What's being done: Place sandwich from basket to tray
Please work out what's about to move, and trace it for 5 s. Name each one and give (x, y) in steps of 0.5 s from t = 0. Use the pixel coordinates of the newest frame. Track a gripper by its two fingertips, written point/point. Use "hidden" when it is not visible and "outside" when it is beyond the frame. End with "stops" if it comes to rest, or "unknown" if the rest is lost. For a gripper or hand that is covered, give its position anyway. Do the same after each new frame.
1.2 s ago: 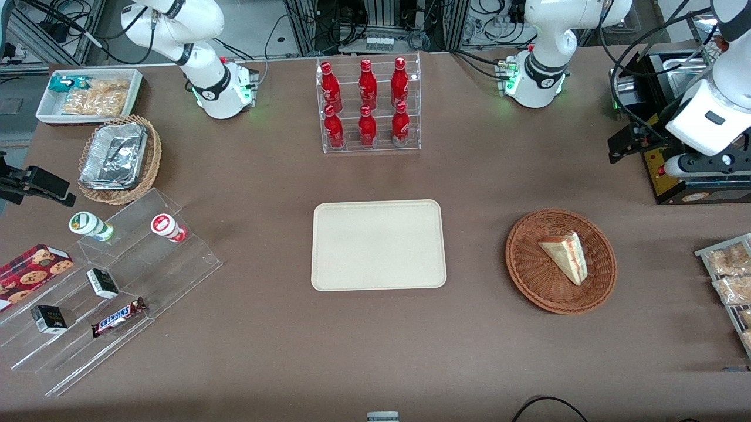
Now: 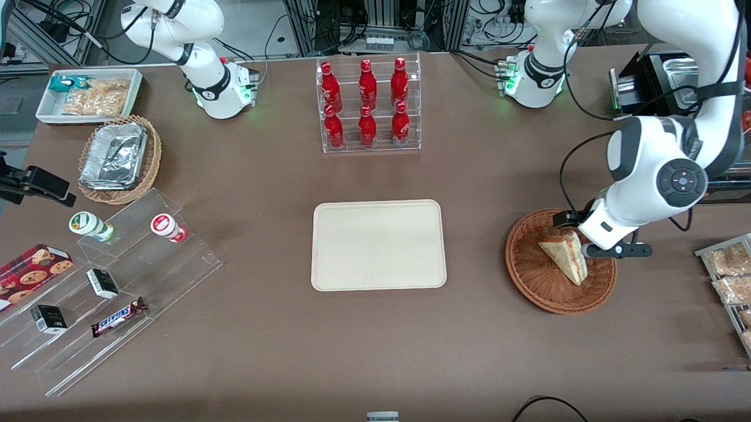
wrapped triangular sandwich: (567, 256) (567, 256) (567, 256) (567, 256) (564, 258) (557, 260) (497, 255) (426, 247) (401, 243) (380, 239) (376, 241)
gripper: (559, 225)/(596, 225) (557, 239)/(588, 227) (562, 245)/(587, 227) (553, 255)/(575, 237) (558, 252)/(565, 246) (563, 241)/(568, 240) (494, 240)/(500, 240) (421, 229)/(426, 228) (386, 231)/(391, 231) (376, 223)/(381, 222) (372, 227)/(379, 227)

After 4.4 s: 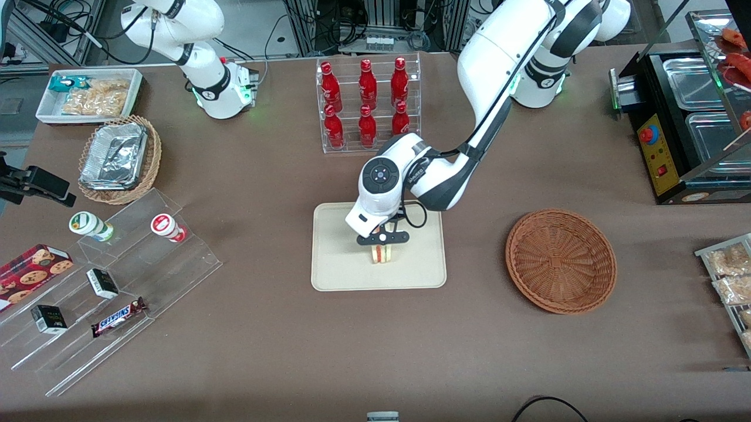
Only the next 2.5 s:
gripper: (378, 224)/(383, 224) (372, 227)/(378, 227) (360, 229)/(386, 227) (394, 215)/(431, 209) (462, 226)/(500, 217) (538, 202)/(581, 197)

